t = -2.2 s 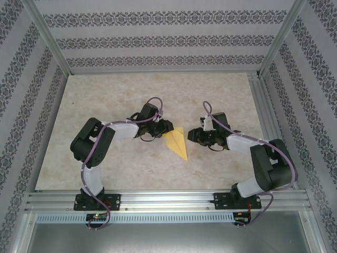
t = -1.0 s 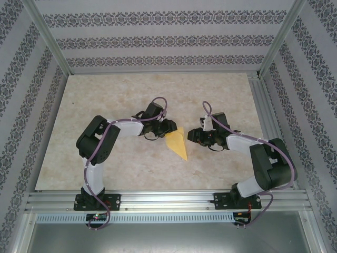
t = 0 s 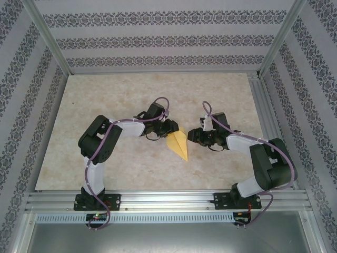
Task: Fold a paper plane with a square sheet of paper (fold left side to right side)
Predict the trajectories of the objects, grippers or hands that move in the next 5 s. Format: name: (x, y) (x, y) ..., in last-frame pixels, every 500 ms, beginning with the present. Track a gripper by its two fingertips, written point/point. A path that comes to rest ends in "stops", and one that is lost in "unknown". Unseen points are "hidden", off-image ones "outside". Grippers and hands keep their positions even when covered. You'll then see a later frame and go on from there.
yellow folded paper: (179, 141) (180, 135) (182, 125) (185, 105) (186, 108) (186, 111) (179, 118) (173, 134) (174, 137) stops
robot's left gripper: (174, 132)/(178, 130) (177, 130)/(178, 129) (181, 111)/(181, 111) (183, 93)/(183, 93) (184, 94)/(184, 94) (181, 98)/(184, 96) (127, 104)/(140, 99) (103, 118)/(118, 110) (103, 119)/(118, 110) (122, 123)/(136, 116) (155, 136)/(165, 131)
robot's right gripper: (186, 138)/(190, 140) (186, 135)/(191, 138) (191, 124)/(198, 129) (186, 122)/(190, 124) (186, 119)/(187, 120) (188, 122)/(188, 122) (183, 131)/(183, 131) (182, 138)/(182, 137) (174, 151)/(180, 141) (173, 138)/(191, 129) (194, 132)/(207, 136)

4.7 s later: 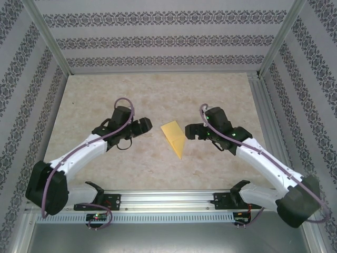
yellow folded paper: (174, 137) (175, 137) (177, 138) (179, 139) (181, 139) (182, 140) (181, 141) (182, 143) stops
robot's left gripper: (137, 131)/(149, 125) (161, 137)/(169, 132) (171, 131)/(173, 130) (175, 131)/(176, 131) (178, 131)/(178, 131) (178, 131)/(179, 131) (173, 130)/(178, 129) (155, 124)/(165, 126) (174, 154)/(184, 159) (177, 151)/(188, 156) (176, 154)/(185, 158)
robot's right gripper: (187, 130)/(205, 129) (194, 134)/(206, 139) (194, 133)/(204, 138) (193, 134)/(199, 138) (187, 132)/(192, 135) (187, 132)/(189, 133) (188, 132)/(188, 132) (190, 135)/(190, 135) (192, 135)/(192, 135) stops

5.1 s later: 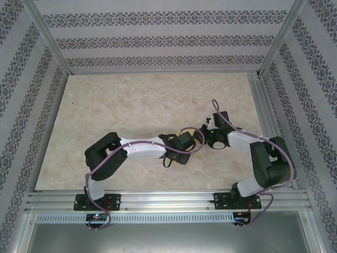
robot's left gripper: (176, 154)/(184, 158) (177, 154)/(183, 158) (177, 155)/(182, 157) (178, 154)/(182, 155) (177, 152)/(181, 152) (178, 150)/(180, 150) (182, 148)/(182, 148) (184, 148)/(184, 148) (185, 149)/(185, 149) stops
robot's right gripper: (192, 138)/(192, 138) (192, 139)/(192, 139) (191, 138)/(192, 139) (193, 137)/(197, 140) (187, 145)/(189, 147) (182, 142)/(185, 144) (182, 141)/(185, 143) (184, 139)/(187, 142) (185, 140)/(188, 143) stops

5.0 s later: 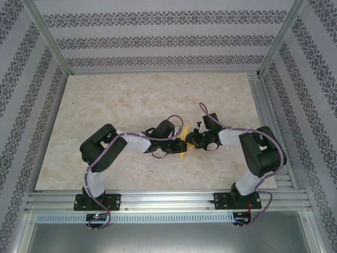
robot's left gripper: (184, 150)/(187, 150) (176, 140)/(180, 139) (177, 136)/(181, 135) (179, 137)/(183, 135) (180, 137)/(184, 136) (182, 136)/(182, 136) (179, 135)/(180, 135) stops
robot's right gripper: (185, 142)/(187, 144) (184, 142)/(187, 144) (184, 142)/(186, 144) (184, 142)/(186, 144) (184, 142)/(186, 144) (184, 141)/(187, 144) (185, 143)/(188, 145) (181, 144)/(183, 146) (178, 144)/(180, 145) (179, 143)/(181, 144) (181, 144)/(183, 145)

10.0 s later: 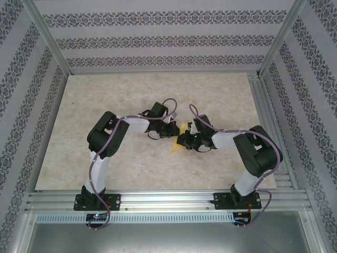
robot's left gripper: (179, 135)/(179, 135) (179, 135)/(179, 135) (179, 135)/(179, 135) (179, 133)/(179, 133) (170, 117)/(172, 116) (167, 144)/(167, 144) (175, 150)/(175, 150) (176, 150)/(176, 150) (175, 150)/(176, 150) (174, 152)/(174, 152) (174, 153)/(174, 152)

